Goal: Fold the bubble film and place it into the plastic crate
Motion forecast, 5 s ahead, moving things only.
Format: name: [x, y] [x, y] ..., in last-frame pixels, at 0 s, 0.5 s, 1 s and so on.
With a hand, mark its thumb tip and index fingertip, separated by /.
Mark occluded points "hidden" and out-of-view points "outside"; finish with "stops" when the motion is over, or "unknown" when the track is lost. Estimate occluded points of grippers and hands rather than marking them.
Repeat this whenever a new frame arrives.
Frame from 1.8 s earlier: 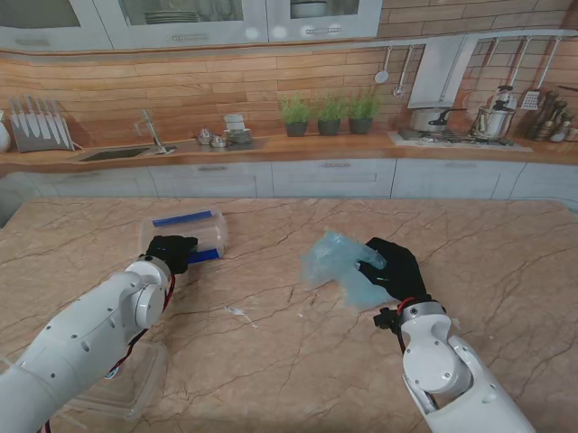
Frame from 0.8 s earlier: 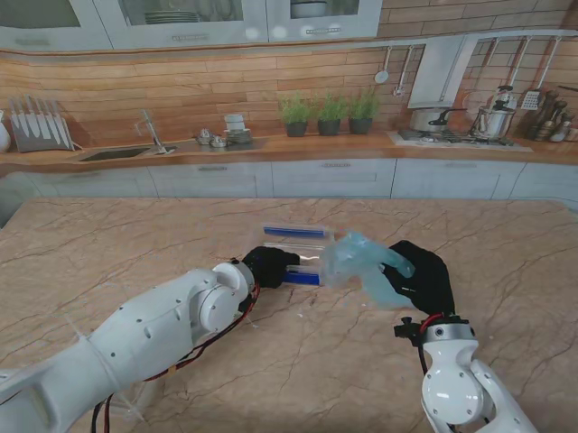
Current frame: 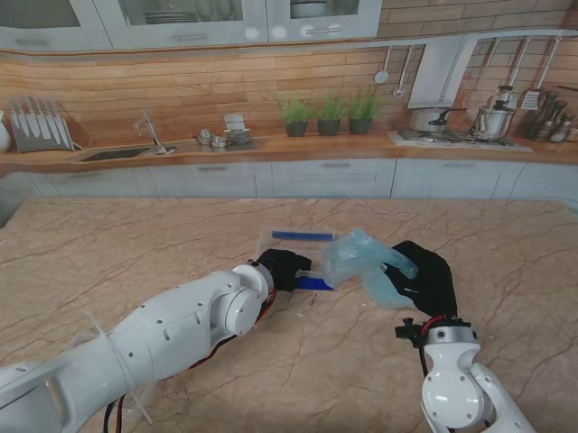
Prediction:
light blue bubble film: [369, 267] [369, 267] [369, 267] [369, 267] [368, 268] [353, 259] [328, 243] [309, 228] [301, 234] [301, 239] [299, 244]
left black-gloved robot hand: [300, 279]/[311, 265] [298, 279]/[308, 265] [300, 281]/[305, 266] [305, 282]/[303, 265] [301, 269]/[299, 253] [275, 251]/[271, 234] [242, 239]/[235, 222] [242, 238]/[234, 221] [244, 239]/[237, 222] [249, 241]/[242, 223] [260, 243]/[255, 224]
right black-gloved robot hand: [384, 267]/[391, 249] [384, 267]/[392, 249] [384, 266]/[392, 249] [384, 266]/[392, 249] [382, 267]/[390, 248] [366, 256]/[373, 236] [339, 236]/[345, 214] [316, 219]/[319, 197] [304, 223]/[305, 202] [304, 227]/[304, 206] [301, 232]/[299, 211]

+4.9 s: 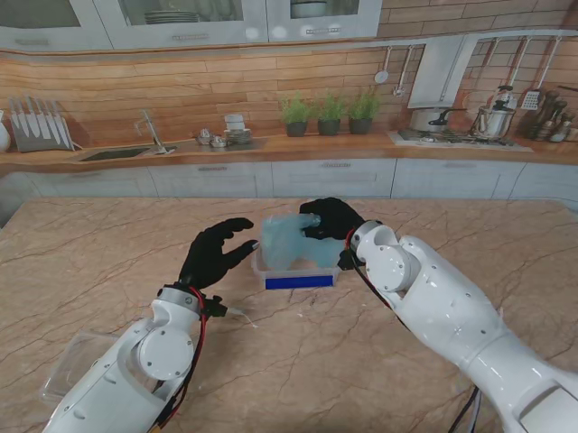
light blue bubble film: [299, 243] [300, 248] [300, 251] [300, 254] stops
left black-gloved robot hand: [258, 244]/[253, 225] [269, 240]/[265, 221] [283, 238]/[280, 221] [297, 238]/[295, 222] [312, 239]/[311, 225] [312, 247]/[310, 233] [313, 249]/[309, 235] stops
right black-gloved robot hand: [302, 231]/[300, 210] [301, 239]/[297, 216] [301, 247]/[297, 224] [300, 253]/[297, 230] [300, 258]/[296, 235] [301, 259]/[297, 234] [304, 255]/[298, 228] [306, 247]/[300, 225] [311, 239]/[309, 224] [321, 235]/[322, 228] [323, 246]/[318, 244]

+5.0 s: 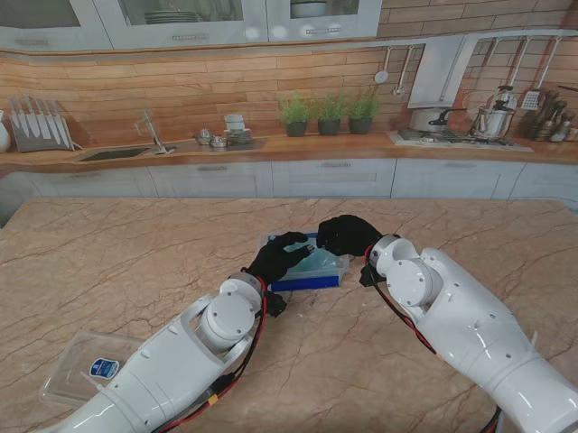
left black-gloved robot hand: [312, 248]/[308, 238] [310, 244]/[306, 237] [309, 244]/[306, 237] [309, 244]/[306, 237] [309, 236]/[304, 226] [310, 243]/[305, 233] [311, 250]/[305, 240] stops
right black-gloved robot hand: [323, 246]/[318, 244] [313, 251]/[309, 249] [309, 256]/[304, 258] [308, 259]/[304, 262] [307, 259]/[303, 262] [307, 259]/[303, 262] [307, 259]/[303, 262] [308, 252]/[306, 251] [308, 245]/[308, 240] [309, 239]/[310, 232] [310, 245]/[311, 240]

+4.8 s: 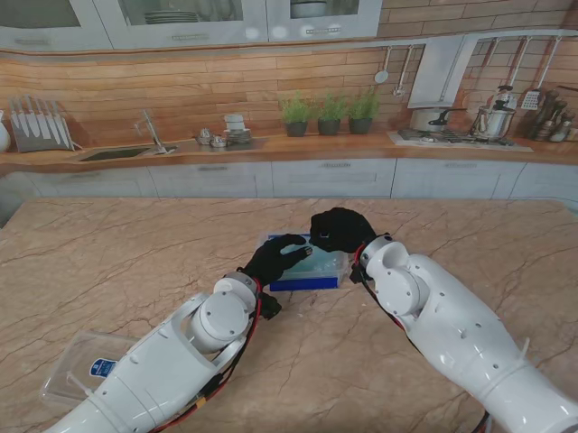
left black-gloved robot hand: [312, 250]/[306, 241] [309, 245]/[303, 236] [309, 245]/[303, 236] [310, 244]/[304, 233] [311, 242]/[306, 229] [312, 241]/[307, 225] [300, 235]/[294, 216] [277, 266]/[275, 239] [208, 295]/[199, 263] [160, 320]/[146, 288] [122, 341]/[100, 311]
right black-gloved robot hand: [311, 241]/[312, 235] [310, 253]/[307, 249] [307, 262]/[303, 260] [306, 259]/[303, 255] [305, 256]/[302, 251] [304, 253]/[301, 246] [303, 239]/[303, 232] [318, 245]/[316, 226] [323, 285]/[325, 252] [327, 297]/[331, 261] [328, 295]/[333, 259]

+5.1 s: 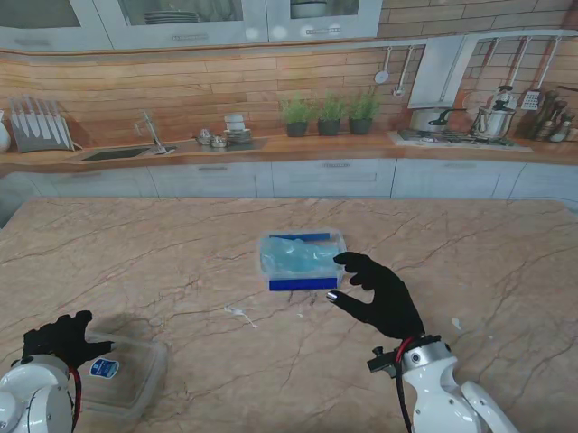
clear plastic lid with blue label: [106, 374] [106, 374] [107, 373] [121, 368] [149, 365] [167, 367] [190, 370] [215, 378] [236, 386] [243, 388] [243, 388]
left black-gloved robot hand: [115, 345]/[90, 316] [109, 352]/[82, 326] [110, 350]/[80, 327] [129, 345]/[98, 326] [147, 343]/[119, 323] [161, 341]/[134, 321] [182, 340]/[158, 319] [206, 339]/[182, 317] [235, 328]/[210, 306] [244, 311]/[221, 290] [251, 325]/[238, 298]
right black-gloved robot hand: [328, 295]/[333, 259] [327, 294]/[333, 259] [327, 293]/[333, 259] [329, 291]/[335, 259] [333, 288]/[338, 258] [337, 287]/[341, 257] stops

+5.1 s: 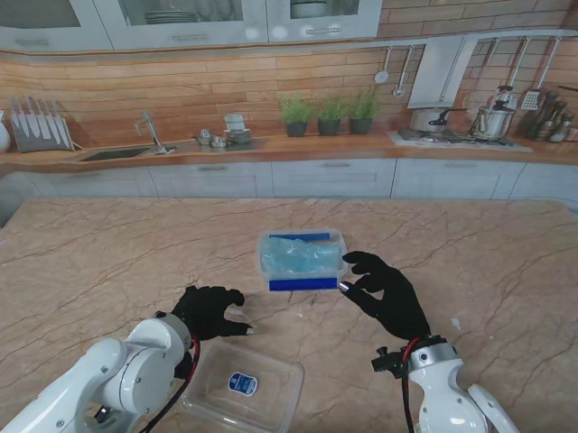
clear plastic lid with blue label: [243, 388] [243, 388] [243, 388] [243, 388] [242, 389] [239, 395] [239, 395] [241, 394] [252, 386] [265, 379] [278, 372]
left black-gloved robot hand: [253, 330]/[242, 302] [264, 356]/[268, 329] [268, 356]/[276, 330] [267, 353]/[281, 328] [268, 352]/[284, 328] [267, 348]/[283, 324] [275, 364]/[288, 334] [283, 378]/[301, 348] [296, 363]/[315, 341] [307, 352]/[326, 331] [318, 344]/[338, 324]
right black-gloved robot hand: [340, 285]/[342, 257] [346, 285]/[350, 257] [349, 285]/[353, 257] [352, 284]/[355, 256] [354, 282]/[357, 255] [355, 282]/[358, 256] [355, 282]/[358, 256] [355, 282]/[359, 256] stops

